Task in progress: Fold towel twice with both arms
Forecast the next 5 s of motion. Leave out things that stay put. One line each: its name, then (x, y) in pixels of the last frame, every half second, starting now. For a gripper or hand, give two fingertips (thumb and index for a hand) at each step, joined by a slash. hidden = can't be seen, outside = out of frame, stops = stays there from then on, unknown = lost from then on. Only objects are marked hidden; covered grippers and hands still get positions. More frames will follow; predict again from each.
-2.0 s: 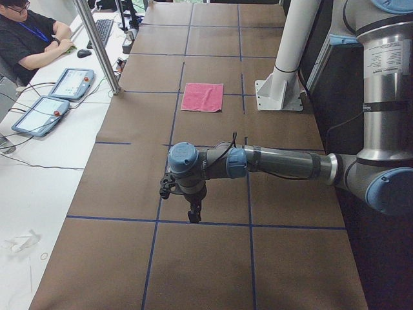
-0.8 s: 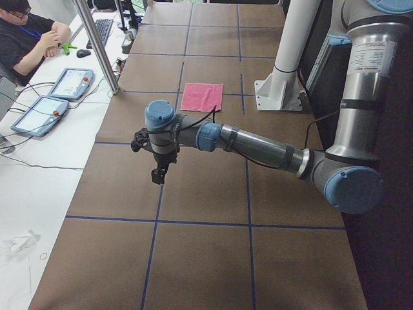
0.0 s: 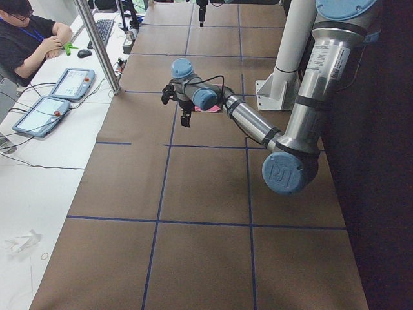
robot's left gripper: (187, 128)/(192, 113) (206, 112)/(207, 99) (215, 111)/(214, 99) (216, 113)/(214, 104) (217, 113)/(216, 106) (217, 111)/(217, 107) stops
robot's right gripper: (202, 27)/(204, 22) (208, 48)/(211, 42) (215, 58)/(217, 51) (215, 58)/(218, 51) (216, 59)/(218, 52) (216, 59)/(218, 52) (217, 61)/(220, 54) (219, 71)/(224, 64) (220, 85)/(225, 80) (222, 88)/(226, 85) (222, 87)/(224, 86)

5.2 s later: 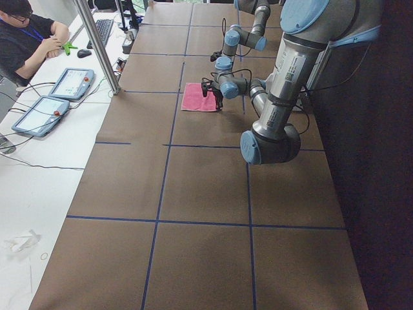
pink and grey towel: (203, 97) (206, 95) (209, 93) (211, 92) (209, 95) (209, 96) stops
robot's left gripper: (217, 109)/(217, 109) (218, 108)/(218, 108) (223, 97)/(223, 97) (226, 93)/(226, 93) (218, 102)/(218, 101) (209, 101)/(209, 101) (204, 103)/(204, 103) (194, 109)/(192, 102) (198, 106)/(196, 94) (207, 109)/(205, 98) (213, 110)/(211, 102)
robot's right gripper: (222, 86)/(222, 86) (219, 83)/(219, 83) (223, 72)/(223, 72) (227, 71)/(227, 71) (221, 74)/(221, 74) (211, 78)/(211, 78) (204, 79)/(204, 79) (194, 79)/(198, 74) (192, 70)/(198, 63) (196, 54)/(199, 48) (197, 51)/(199, 44)

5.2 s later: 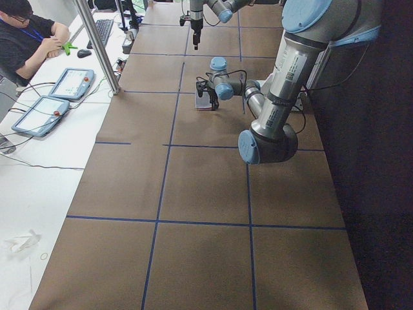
pink and grey towel: (206, 96) (206, 96) (206, 96) (206, 95) (205, 91) (204, 88) stops
hand on the left: (56, 37)/(62, 45) (56, 37)/(62, 45) (56, 37)/(62, 45) (56, 37)/(62, 45) (56, 37)/(62, 45) (56, 37)/(62, 45) (56, 37)/(62, 45) (56, 37)/(62, 45) (55, 38)/(61, 45) (52, 40)/(57, 47) (49, 41)/(53, 49)
robot's left gripper: (213, 110)/(212, 104) (215, 110)/(213, 105) (215, 109)/(214, 106) (215, 105)/(215, 105) (213, 91)/(213, 91) (207, 78)/(207, 78) (205, 75)/(205, 74) (204, 74)/(202, 69) (198, 82)/(197, 73) (181, 115)/(187, 104) (169, 163)/(179, 148)
robot's right gripper: (197, 51)/(199, 44) (197, 51)/(199, 44) (197, 51)/(199, 44) (197, 51)/(200, 44) (199, 50)/(201, 43) (200, 47)/(201, 41) (200, 46)/(200, 40) (199, 46)/(200, 40) (199, 42)/(199, 36) (201, 23)/(199, 17) (212, 6)/outside

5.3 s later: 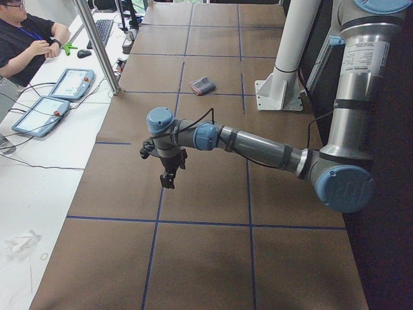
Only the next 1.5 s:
hand on the left: (47, 43)/(50, 50) (41, 57)/(44, 62) (36, 71)/(38, 75) (30, 85)/(32, 88)
robot's left gripper: (177, 195)/(187, 176) (187, 210)/(194, 190) (188, 212)/(195, 192) (191, 216)/(197, 195)

